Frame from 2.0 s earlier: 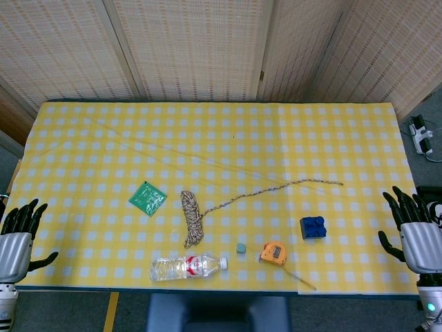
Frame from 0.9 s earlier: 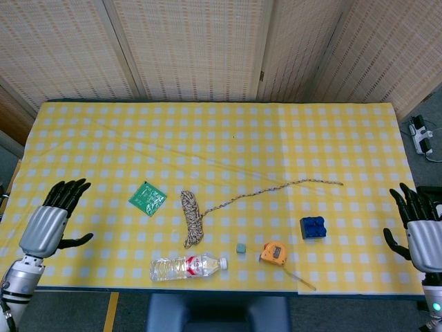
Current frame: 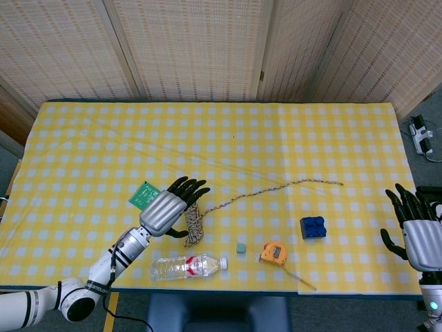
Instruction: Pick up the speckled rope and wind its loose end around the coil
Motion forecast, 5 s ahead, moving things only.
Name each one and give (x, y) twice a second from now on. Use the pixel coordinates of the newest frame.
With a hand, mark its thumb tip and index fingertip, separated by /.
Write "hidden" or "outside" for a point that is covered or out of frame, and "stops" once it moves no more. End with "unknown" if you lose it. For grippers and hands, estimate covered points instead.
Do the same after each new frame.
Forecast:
speckled rope: (204, 212) (204, 212) (204, 212) (204, 210) (194, 202) (191, 199) (191, 199) (191, 200) (193, 198) (197, 199) (198, 203)
green packet: (147, 199) (147, 199) (147, 199) (147, 199) (147, 197) (148, 191) stops
left robot hand: (188, 232)/(210, 189) (200, 238)/(221, 197) (209, 232)/(227, 192) (204, 229)/(218, 190) (178, 220)/(189, 184) (171, 214)/(176, 187) (172, 216)/(175, 194) (173, 212)/(174, 197) (176, 209)/(177, 196) (181, 211)/(181, 197) (183, 215)/(183, 202)
right robot hand: (382, 229)/(386, 190) (381, 230)/(385, 191) (381, 230)/(385, 191) (380, 231)/(384, 192) (379, 231)/(382, 192) (380, 233)/(384, 193) (381, 234)/(386, 194) (381, 234)/(385, 194) (377, 232)/(380, 193) (352, 218)/(348, 194) (305, 198)/(300, 183)

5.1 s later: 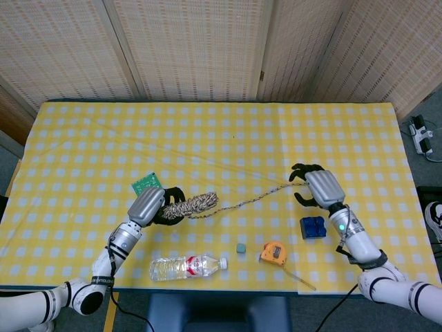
speckled rope: (198, 204) (198, 207) (197, 207) (195, 207) (194, 207) (193, 207) (193, 206) (195, 206) (207, 209) (212, 202) (202, 191)
left robot hand: (183, 216)/(184, 203) (183, 219)/(184, 205) (183, 220)/(184, 205) (181, 219)/(182, 205) (180, 219)/(181, 205) (180, 219)/(180, 205) (179, 219)/(180, 205) (182, 217)/(182, 203) (196, 220)/(198, 206) (203, 216)/(204, 201) (197, 203)/(194, 189)
right robot hand: (295, 194)/(290, 181) (279, 194)/(274, 182) (272, 197)/(266, 187) (267, 198)/(263, 189) (265, 197)/(263, 193) (264, 196)/(262, 191) (264, 198)/(263, 193) (261, 195)/(260, 191) (243, 184)/(243, 180) (220, 179)/(220, 174) (212, 196)/(213, 192)

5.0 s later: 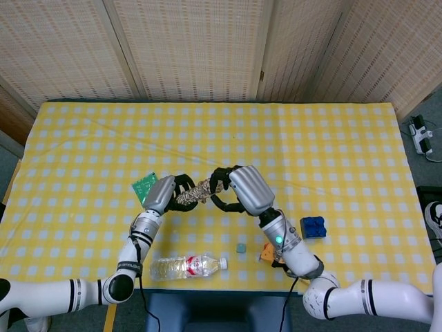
speckled rope: (202, 191) (181, 173) (182, 173) (201, 192) (202, 204) (198, 201) (191, 194) (184, 181) (173, 174) (166, 174) (164, 174)
left robot hand: (197, 203)/(194, 189) (178, 183)/(172, 171) (176, 189)/(172, 173) (193, 209)/(192, 192) (194, 216)/(196, 199) (189, 213)/(191, 197) (181, 205)/(182, 191) (180, 193)/(177, 178) (168, 188)/(165, 172) (162, 187)/(157, 172) (160, 187)/(155, 172)
right robot hand: (212, 196)/(213, 192) (229, 214)/(230, 210) (229, 202)/(230, 198) (222, 196)/(220, 185) (216, 187)/(215, 181) (212, 187)/(213, 183) (211, 193)/(211, 189) (204, 206)/(195, 180) (255, 202)/(244, 168) (328, 213)/(322, 178) (358, 225)/(357, 190)

